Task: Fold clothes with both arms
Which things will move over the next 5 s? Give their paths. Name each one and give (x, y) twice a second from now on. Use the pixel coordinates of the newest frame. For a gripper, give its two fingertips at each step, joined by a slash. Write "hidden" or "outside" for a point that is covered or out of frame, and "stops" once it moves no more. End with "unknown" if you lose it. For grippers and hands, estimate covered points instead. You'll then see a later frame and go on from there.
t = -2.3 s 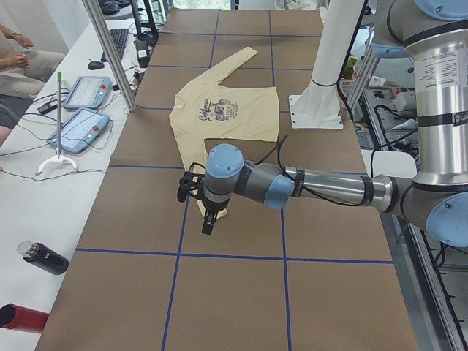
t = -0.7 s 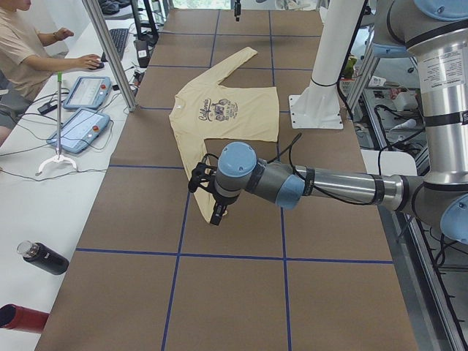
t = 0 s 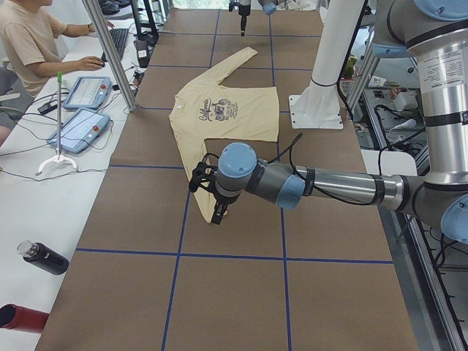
robot's left gripper: (216, 218)/(225, 194) (217, 219)/(225, 195) (217, 218)/(225, 195) (217, 219)/(226, 195) (217, 220)/(226, 196) (217, 219)/(225, 195) (217, 218)/(225, 194) (216, 217)/(225, 193) (216, 208)/(226, 185) stops
robot's right gripper: (243, 37)/(244, 32) (245, 48)/(247, 44) (248, 48)/(250, 45) (249, 47)/(252, 44) (248, 48)/(250, 45) (247, 49)/(249, 46) (247, 48)/(248, 47) (247, 46)/(247, 46) (238, 43)/(238, 43) (216, 48)/(216, 48) (205, 54)/(205, 54)

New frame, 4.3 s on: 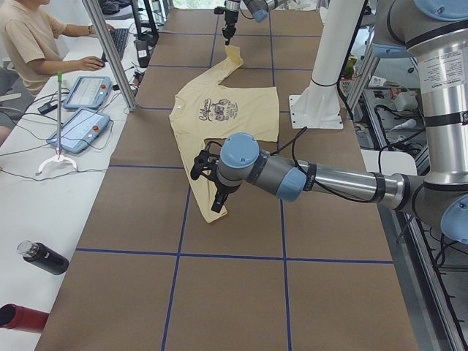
robot's left gripper: (217, 206)/(227, 183) (217, 206)/(227, 182) (217, 205)/(227, 182) (217, 207)/(227, 183) (217, 206)/(227, 183) (218, 206)/(228, 183) (218, 207)/(228, 184) (219, 206)/(228, 183) (217, 199)/(226, 176) (202, 209)/(210, 188) (194, 221)/(203, 203)
robot's right gripper: (227, 45)/(227, 45) (209, 51)/(209, 51) (201, 65)/(201, 65) (202, 97)/(202, 96) (198, 114)/(198, 114) (194, 120)/(194, 120) (189, 121)/(189, 121) (185, 121)/(187, 120) (185, 116)/(194, 112) (204, 92)/(212, 90) (220, 75)/(226, 71)

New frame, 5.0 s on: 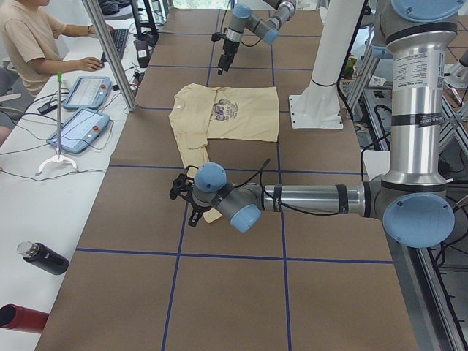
robot's left gripper: (194, 221)/(204, 203) (198, 216)/(205, 202) (198, 220)/(204, 206) (202, 221)/(207, 210) (206, 223)/(210, 213) (207, 224)/(211, 214) (207, 224)/(211, 215) (208, 223)/(211, 215) (209, 217)/(209, 217) (213, 197)/(213, 197) (213, 152)/(213, 152)
robot's right gripper: (220, 75)/(225, 72) (223, 72)/(229, 68) (224, 73)/(229, 69) (224, 74)/(230, 70) (225, 75)/(230, 70) (225, 75)/(230, 70) (224, 74)/(230, 70) (224, 74)/(230, 70) (224, 74)/(230, 70) (224, 74)/(229, 70) (225, 68)/(230, 64)

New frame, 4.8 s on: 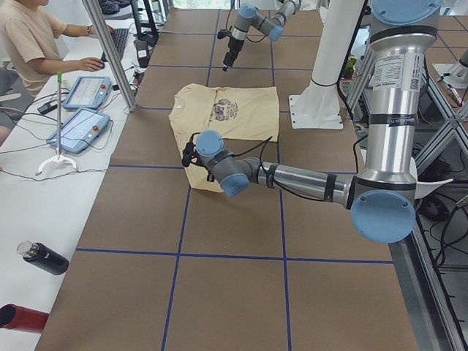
pale yellow long-sleeve shirt: (218, 123) (219, 120) (221, 117) (222, 114) stops
robot's left gripper: (215, 170)/(215, 170) (215, 117)/(215, 117) (212, 82)/(212, 82) (202, 73)/(202, 73) (195, 68)/(195, 68) (194, 68)/(194, 67) (198, 70)/(195, 62) (209, 71)/(204, 57) (220, 89)/(217, 75) (227, 111)/(225, 96) (230, 124)/(229, 109)
robot's right gripper: (224, 71)/(230, 67) (222, 60)/(227, 55) (220, 45)/(223, 37) (222, 30)/(223, 22) (225, 28)/(225, 20) (227, 29)/(227, 22) (228, 31)/(229, 24) (229, 43)/(232, 39) (241, 61)/(246, 58) (260, 73)/(266, 69) (273, 82)/(281, 80)

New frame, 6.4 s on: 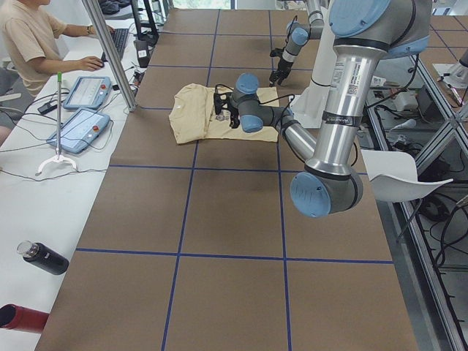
robot's left gripper: (231, 125)/(229, 110) (231, 125)/(229, 109) (231, 125)/(229, 110) (231, 125)/(229, 110) (231, 126)/(229, 110) (238, 126)/(233, 109) (260, 129)/(254, 116) (275, 140)/(267, 127) (277, 142)/(271, 133) stops

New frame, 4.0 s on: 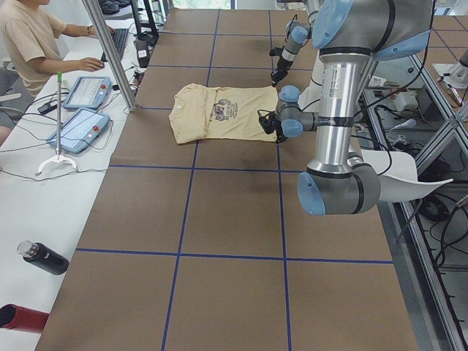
pale yellow long-sleeve shirt: (223, 113) (223, 113) (223, 113) (223, 113) (223, 113) (224, 112) (221, 111) (217, 111) (210, 112) (204, 112) (203, 112)
robot's left gripper: (277, 142)/(271, 133) (278, 142)/(273, 134) (278, 142)/(274, 135) (278, 142)/(275, 136) (277, 139)/(277, 138) (281, 131)/(281, 131) (284, 113)/(284, 113) (257, 107)/(257, 107) (229, 113)/(229, 113) (209, 118)/(209, 118) (190, 127)/(190, 127)
robot's right gripper: (273, 86)/(273, 86) (273, 86)/(274, 86) (273, 86)/(273, 86) (273, 86)/(273, 86) (273, 86)/(273, 86) (273, 85)/(273, 85) (268, 77)/(268, 76) (246, 68)/(246, 68) (218, 60)/(218, 60) (196, 63)/(196, 63) (182, 78)/(182, 78)

